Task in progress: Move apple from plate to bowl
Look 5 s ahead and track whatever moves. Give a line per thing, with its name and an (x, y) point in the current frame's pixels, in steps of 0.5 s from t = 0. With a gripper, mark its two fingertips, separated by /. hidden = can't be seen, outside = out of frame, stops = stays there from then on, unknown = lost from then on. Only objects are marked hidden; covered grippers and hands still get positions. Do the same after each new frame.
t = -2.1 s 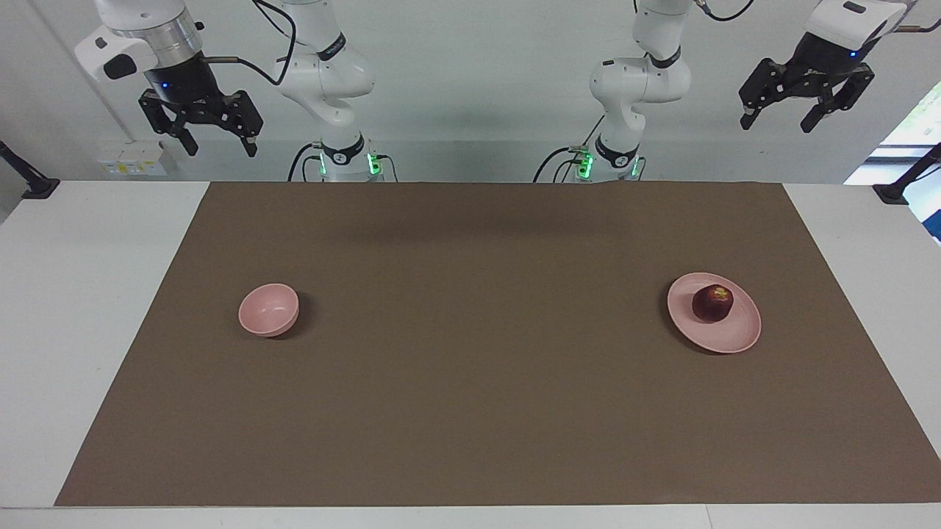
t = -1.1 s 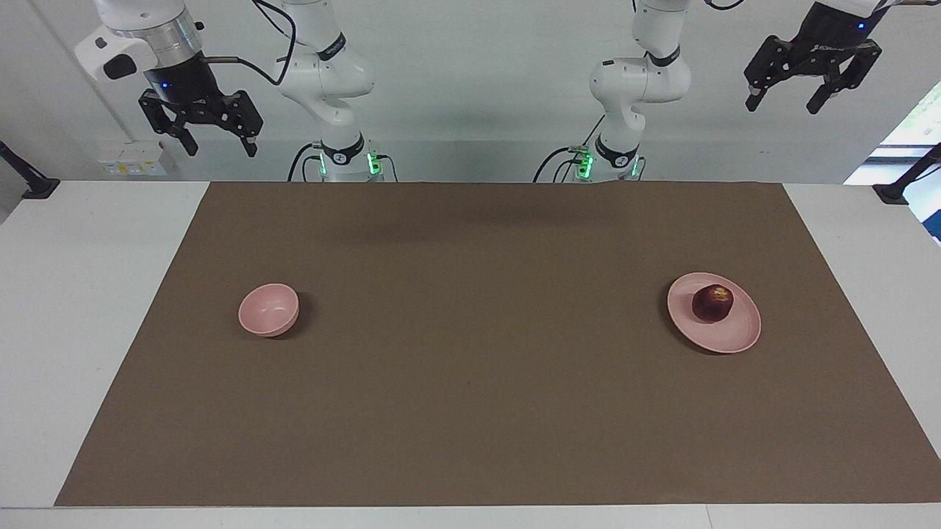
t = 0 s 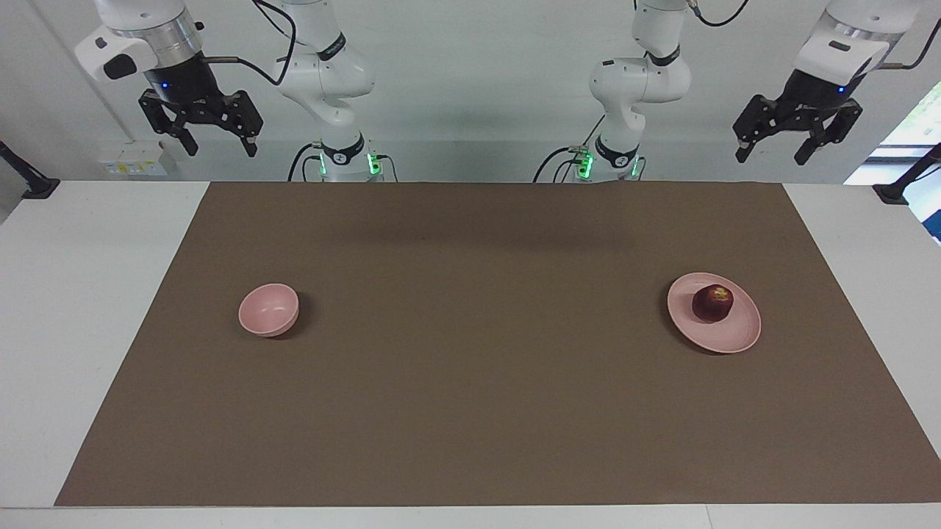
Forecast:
dark red apple: (713, 303) (713, 303) (713, 303) (713, 303) (713, 303) (716, 304) (712, 302) (674, 292) (588, 277) (523, 257) (477, 234)
robot's left gripper: (743, 158)/(798, 160) (711, 228)/(760, 231) (710, 275)/(755, 278) (703, 301)/(744, 302) (698, 306)/(738, 307) (701, 309)/(735, 309) (702, 310)/(736, 311) (664, 295)/(698, 297) (572, 277)/(601, 282) (502, 255)/(526, 265) (461, 230)/(481, 242)
robot's right gripper: (196, 151)/(251, 152) (196, 151)/(251, 152) (196, 151)/(251, 152) (196, 151)/(251, 152) (196, 151)/(251, 152) (196, 151)/(251, 152) (197, 151)/(252, 152) (221, 180)/(272, 180) (272, 214)/(314, 210) (321, 222)/(351, 223) (368, 221)/(386, 236)

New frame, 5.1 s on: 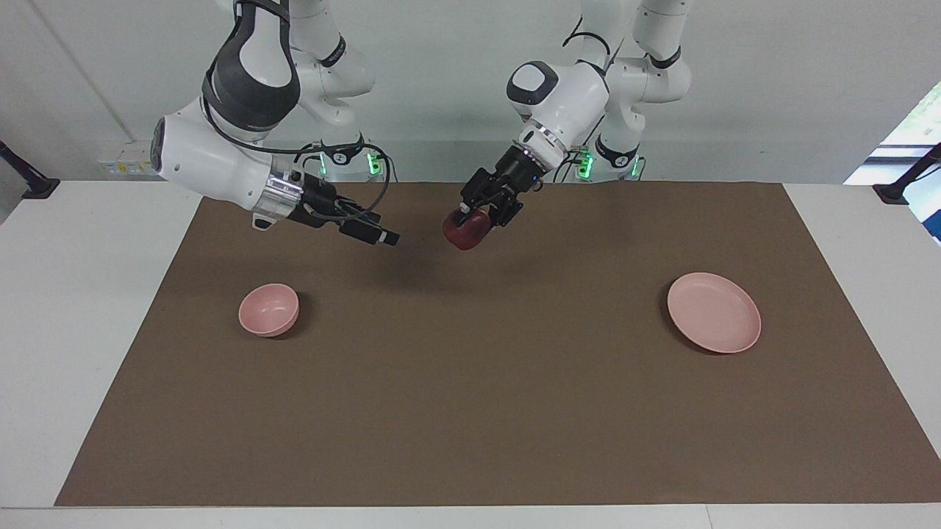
dark red apple: (466, 228) (458, 222) (454, 220) (452, 218) (448, 216) (425, 220) (373, 237) (319, 254) (285, 275) (260, 297) (259, 305)
robot's left gripper: (456, 225)/(475, 237) (448, 218)/(467, 233) (443, 216)/(462, 231) (439, 212)/(458, 229) (437, 211)/(456, 228) (426, 209)/(446, 226) (428, 205)/(451, 226) (451, 229)/(475, 246) (500, 260)/(526, 274) (539, 277)/(567, 292) (594, 277)/(628, 291)
robot's right gripper: (378, 221)/(396, 239) (419, 225)/(440, 244) (426, 221)/(448, 240) (429, 217)/(451, 236) (433, 218)/(451, 233) (421, 218)/(439, 231) (359, 241)/(375, 253) (300, 259)/(326, 263) (246, 288)/(280, 288) (238, 305)/(271, 305) (238, 314)/(271, 315)

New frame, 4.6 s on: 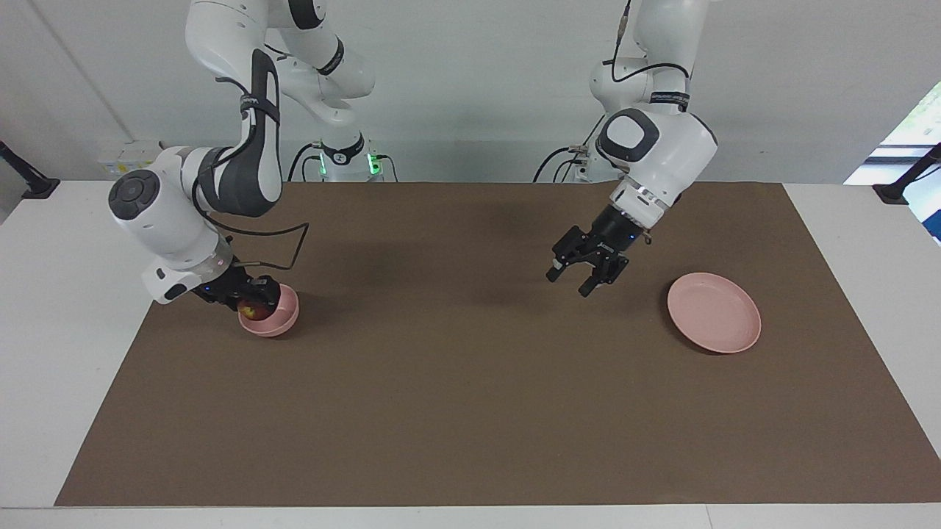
robot's left gripper: (551, 280)/(581, 295) (619, 266)/(656, 280) (713, 193)/(766, 203) (748, 149)/(806, 155) (754, 147)/(809, 148) (754, 149)/(807, 150) (745, 161)/(797, 161) stops

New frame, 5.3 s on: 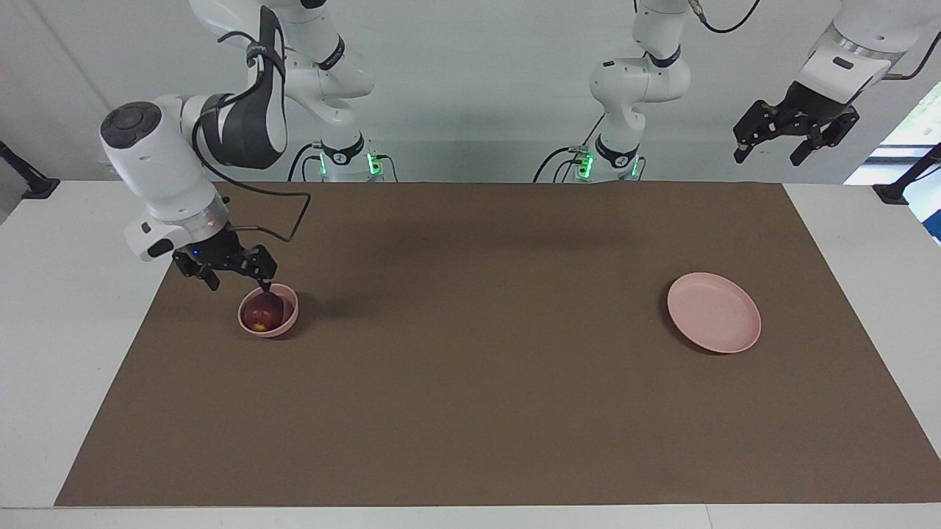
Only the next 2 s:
robot's right gripper: (218, 285)/(266, 286) (208, 214)/(259, 217) (191, 148)/(245, 153) (186, 144)/(239, 148) (186, 145)/(239, 148)

